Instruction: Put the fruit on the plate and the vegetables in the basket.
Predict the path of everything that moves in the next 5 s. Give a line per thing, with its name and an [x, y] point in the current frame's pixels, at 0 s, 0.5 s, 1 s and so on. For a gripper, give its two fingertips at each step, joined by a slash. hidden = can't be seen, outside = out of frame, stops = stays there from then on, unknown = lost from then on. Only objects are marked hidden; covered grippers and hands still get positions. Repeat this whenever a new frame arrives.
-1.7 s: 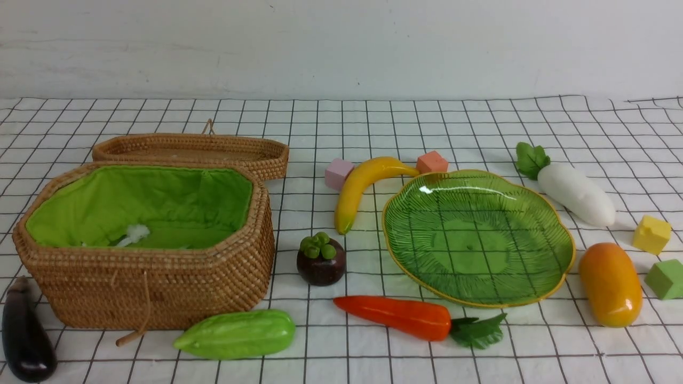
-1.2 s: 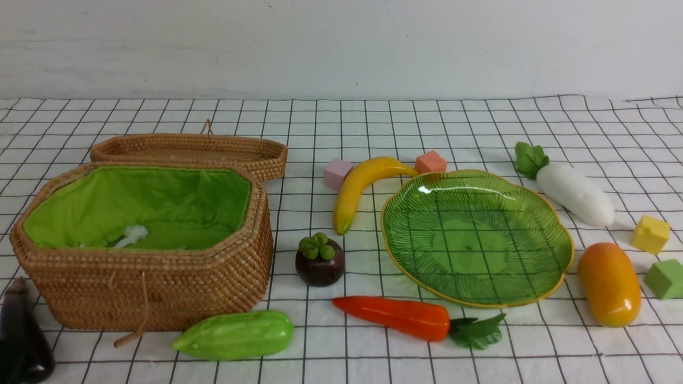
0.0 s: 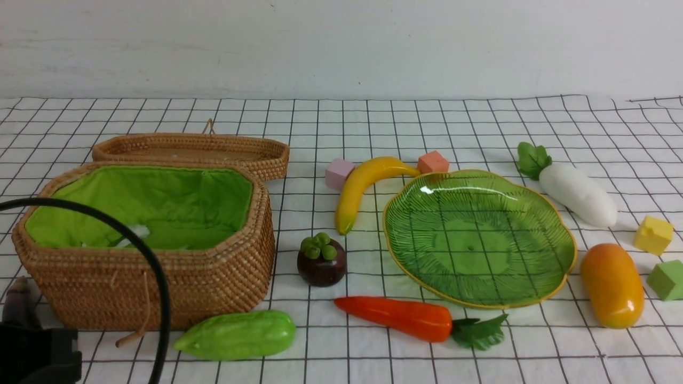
purple eggplant: [27, 334] [27, 334] [27, 334] [27, 334] [27, 334] [25, 310] [20, 252] [16, 193] [62, 191] [120, 204] [157, 229]
robot's left gripper: [71, 369]/[72, 369] outside outside outside/[21, 349] outside/[44, 347] [6, 379]/[52, 362] outside/[43, 383] outside [73, 197]/[88, 236] [91, 194]/[100, 231] [69, 174]/[82, 227]

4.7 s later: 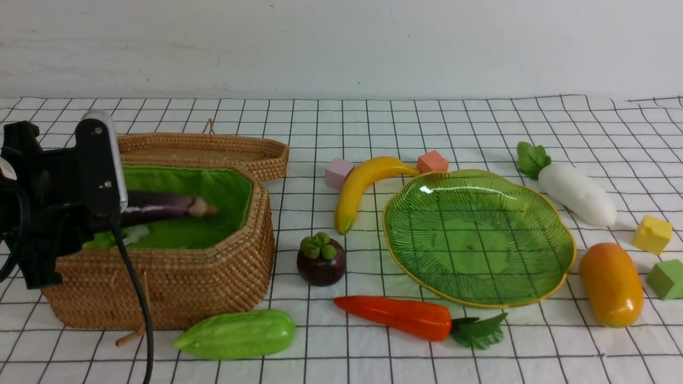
purple eggplant: [143, 209] [162, 236] [162, 236] [162, 236] [162, 236] [162, 236] [162, 236] hidden [162, 236] stops
green gourd: [237, 335] [237, 335] [237, 335] [235, 338] [233, 341] [231, 343] [228, 345] [194, 257] [140, 215] [144, 222] hidden
robot's left gripper: [81, 197]/[87, 239] [88, 181]/[126, 206] outside [291, 324]/[297, 379] [269, 317]/[275, 367] [255, 343]/outside [266, 316]/[275, 366] [225, 201]/[233, 253] [147, 176]/[159, 217] [147, 167]/[164, 224] [255, 266]/[256, 267]

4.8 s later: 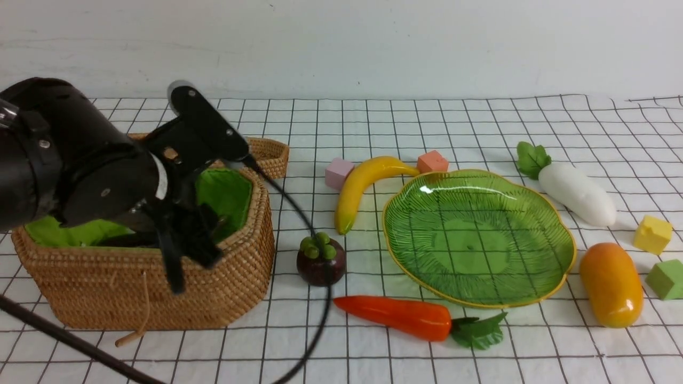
dark purple mangosteen: [321, 260] [321, 260] [321, 260] [323, 258] [359, 242] [477, 226] [464, 247] [456, 259] stops
orange carrot with leaves: [418, 320] [418, 320] [418, 320] [418, 320] [418, 320] [418, 320] [418, 320] [418, 320] [420, 321] [411, 330] [400, 299]
robot's left gripper: [168, 198]/[196, 231] [311, 257]/[316, 263] [330, 223]/[349, 268] [322, 236]/[335, 274] [351, 205]/[369, 245] [466, 212]/[498, 243] [465, 211]/[508, 251] [445, 251]/[454, 257] [393, 300]/[399, 329] [384, 318]/[388, 351] [377, 297]/[380, 321]

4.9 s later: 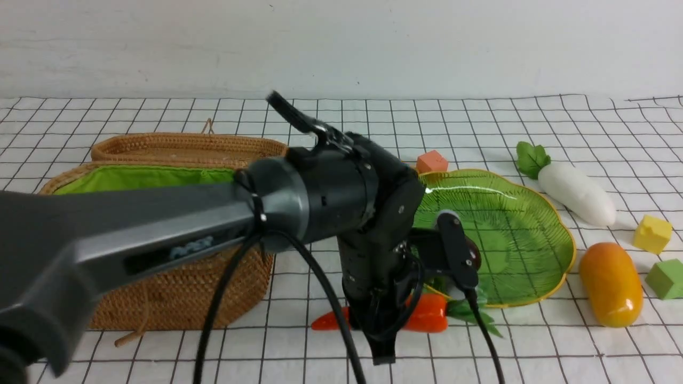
orange carrot with leaves: [408, 315] [371, 236] [198, 170] [188, 194] [177, 219] [171, 234] stops
yellow banana: hidden [365, 183] [365, 183] [365, 183] [365, 183] [365, 183] [365, 183] [365, 183] [365, 183] [365, 184] [398, 168]
robot's left gripper: [378, 311]/[380, 335] [330, 234]/[335, 263] [167, 177]/[174, 200] [117, 206]/[120, 228] [121, 190]/[131, 225] [247, 186]/[249, 187] [352, 181]/[367, 190] [346, 166]/[361, 175] [352, 178]/[374, 193] [339, 188]/[368, 205] [333, 203]/[352, 211]

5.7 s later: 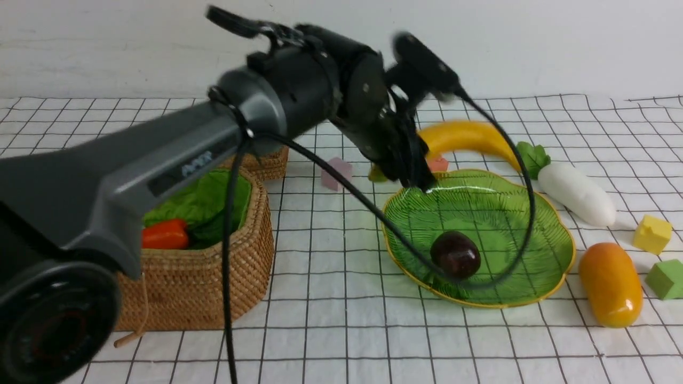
yellow banana: [448, 144] [456, 173] [464, 201] [471, 224] [471, 224] [471, 224] [471, 224] [471, 224] [471, 224] [466, 217] [463, 214]
orange mango: [610, 284] [610, 284] [610, 284] [610, 284] [610, 284] [607, 284] [603, 278] [620, 235] [550, 229] [512, 256] [514, 255]
robot's left gripper: [397, 149]/[413, 167] [442, 191]/[454, 210] [434, 175]/[464, 215] [330, 10]/[330, 10] [140, 281]/[140, 281] [135, 313]/[135, 313] [131, 333]/[131, 333] [134, 320]/[134, 320] [142, 296]/[142, 296] [143, 285]/[143, 285] [142, 287]/[143, 287]
robot's right gripper: outside outside outside [651, 260]/[679, 249] [621, 290]/[648, 294] [584, 281]/[633, 293] [579, 279]/[625, 290] [597, 233]/[647, 241] [504, 235]/[546, 235] [541, 163]/[583, 164] [578, 191]/[614, 183]

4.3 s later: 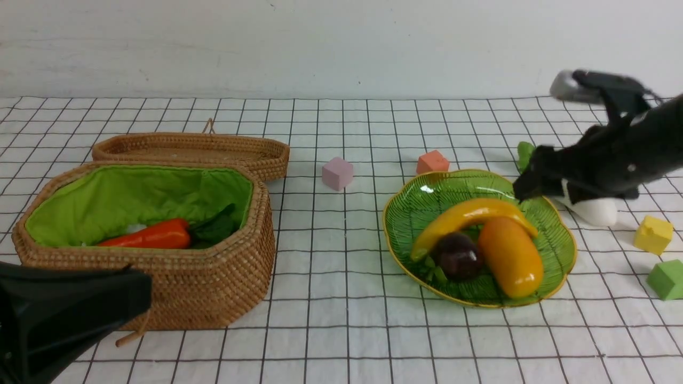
orange carrot with leaves: [171, 234] [171, 234] [171, 234] [171, 234] [171, 234] [158, 238] [150, 240] stops
white radish with leaves: [569, 187] [569, 187] [568, 183] [397, 142] [226, 101] [202, 167] [188, 207] stops
robot's left gripper: [143, 287]/[143, 287] [143, 286]/[143, 286] [142, 289]/[142, 290] [53, 255]/[54, 256] outside outside outside [46, 365]/[48, 367] outside outside outside
robot's right gripper: [517, 189]/[566, 190] [579, 175]/[618, 167] [556, 202]/[589, 192] [558, 179]/[590, 176] [248, 141]/[270, 115] [149, 205]/[182, 158] [335, 123]/[356, 105] [601, 300]/[602, 299] outside outside outside

